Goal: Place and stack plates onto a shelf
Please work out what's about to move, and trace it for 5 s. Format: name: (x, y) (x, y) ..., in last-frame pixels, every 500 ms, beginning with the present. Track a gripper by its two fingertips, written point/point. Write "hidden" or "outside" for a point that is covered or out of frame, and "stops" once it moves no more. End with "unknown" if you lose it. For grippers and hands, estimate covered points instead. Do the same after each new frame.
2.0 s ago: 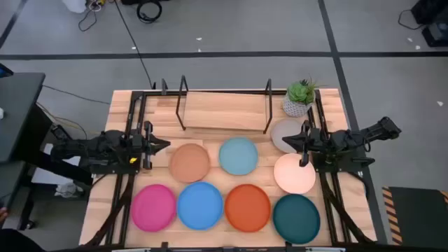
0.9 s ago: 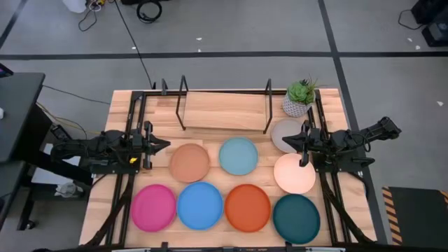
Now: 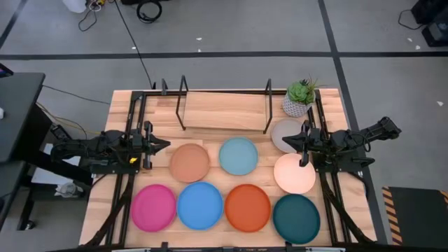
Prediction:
light blue plate: (238, 156) (238, 156) (238, 156) (238, 156) (238, 156) (238, 156) (238, 156) (238, 156) (239, 155) (242, 150) (237, 145)
robot's left gripper: (170, 143)/(170, 144) (170, 143)/(169, 144) (169, 140)/(169, 141) (165, 140)/(165, 141) (166, 144)/(166, 145) (174, 148)/(174, 149) (181, 146)/(181, 147) stops
robot's right gripper: (282, 139)/(282, 138) (283, 138)/(283, 137) (288, 127)/(288, 127) (281, 132)/(281, 131) (270, 139)/(270, 138) (255, 149)/(255, 149) (254, 163)/(253, 158) (256, 170)/(254, 165) (257, 170)/(254, 166) (255, 169)/(254, 168) (249, 164)/(249, 164)

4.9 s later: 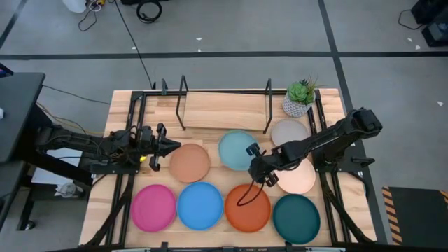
light blue plate: (238, 150) (232, 124) (237, 111) (242, 110) stops
robot's right gripper: (251, 167)/(251, 167) (240, 143)/(240, 142) (241, 130)/(241, 130) (244, 130)/(244, 130) (247, 128)/(247, 126) (244, 128)/(243, 124) (244, 153)/(244, 149) (252, 161)/(252, 156) (266, 164)/(267, 159) (272, 171)/(274, 165) (274, 179)/(277, 171)

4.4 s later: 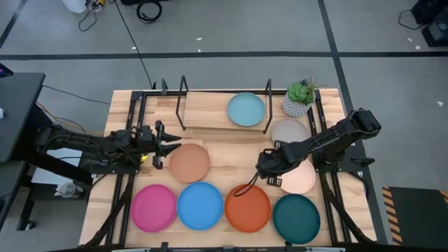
pale pink plate: (295, 174) (291, 171) (287, 168) (281, 164) (264, 160) (247, 155) (240, 153) (240, 153) (240, 155) (235, 142) (237, 113)
grey plate: (290, 135) (286, 133) (282, 131) (278, 128) (275, 125) (271, 121) stops
robot's right gripper: (272, 168)/(273, 162) (273, 178)/(277, 170) (275, 180)/(277, 174) (270, 180)/(271, 178) (265, 179)/(265, 179) (251, 170)/(251, 170) (248, 171)/(247, 168) (254, 173)/(251, 167) (253, 171)/(253, 171) (242, 168)/(242, 167) (241, 134)/(241, 134)

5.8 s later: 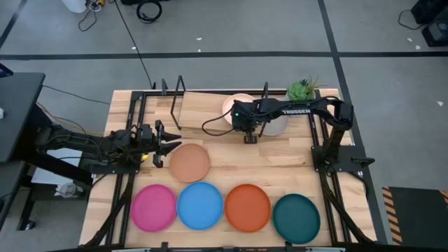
grey plate: (270, 120) (270, 120) (270, 120) (270, 120) (270, 120) (272, 122) (276, 130) (273, 144) (254, 151) (239, 142) (224, 134)
robot's right gripper: (243, 129)/(243, 128) (242, 128)/(242, 123) (253, 143)/(253, 138) (274, 145)/(274, 140) (277, 138)/(277, 131) (278, 141)/(278, 135) (278, 149)/(278, 147) (277, 163)/(277, 163) (264, 174)/(264, 174) (247, 162)/(247, 161) (234, 153)/(234, 153)

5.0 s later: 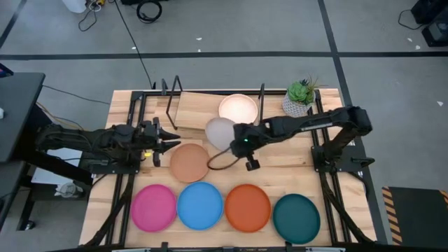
grey plate: (224, 134) (228, 115) (236, 111) stops
light terracotta plate: (190, 163) (190, 163) (190, 163) (190, 163) (190, 163) (190, 163) (190, 163) (190, 163) (190, 163) (190, 163) (183, 156)
robot's left gripper: (181, 137)/(181, 142) (180, 132)/(182, 140) (183, 134)/(184, 143) (183, 134)/(184, 143) (183, 134)/(184, 143) (185, 143)/(185, 153) (188, 156)/(187, 165) (184, 162)/(182, 171) (177, 171)/(175, 178) (176, 170)/(172, 176) (173, 173)/(173, 173)
robot's right gripper: (234, 153)/(234, 153) (233, 133)/(233, 133) (238, 128)/(238, 127) (240, 128)/(240, 127) (243, 126)/(243, 122) (236, 134)/(236, 128) (234, 148)/(233, 142) (238, 159)/(237, 153) (243, 166)/(242, 160) (240, 168)/(240, 162) (239, 169)/(239, 163)

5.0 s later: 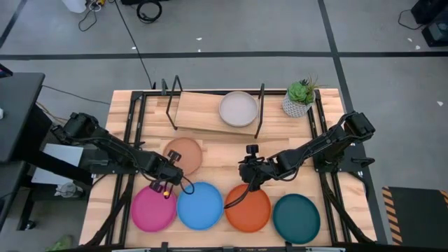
light terracotta plate: (183, 156) (193, 157) (216, 140) (230, 116) (239, 105) stops
robot's left gripper: (173, 173)/(173, 173) (181, 175)/(181, 176) (203, 156)/(203, 157) (219, 132)/(219, 132) (227, 120)/(227, 120) (228, 119)/(228, 120) (229, 116)/(227, 119) (223, 97)/(222, 100) (223, 101)/(222, 104) (225, 121)/(224, 123) (220, 156)/(219, 161)
robot's right gripper: (239, 169)/(239, 163) (241, 170)/(241, 164) (249, 165)/(249, 159) (253, 159)/(254, 154) (255, 161)/(256, 155) (255, 163)/(256, 158) (255, 164)/(256, 159) (255, 165)/(256, 159) (254, 166)/(255, 160) (254, 166)/(255, 160) (254, 172)/(255, 166)

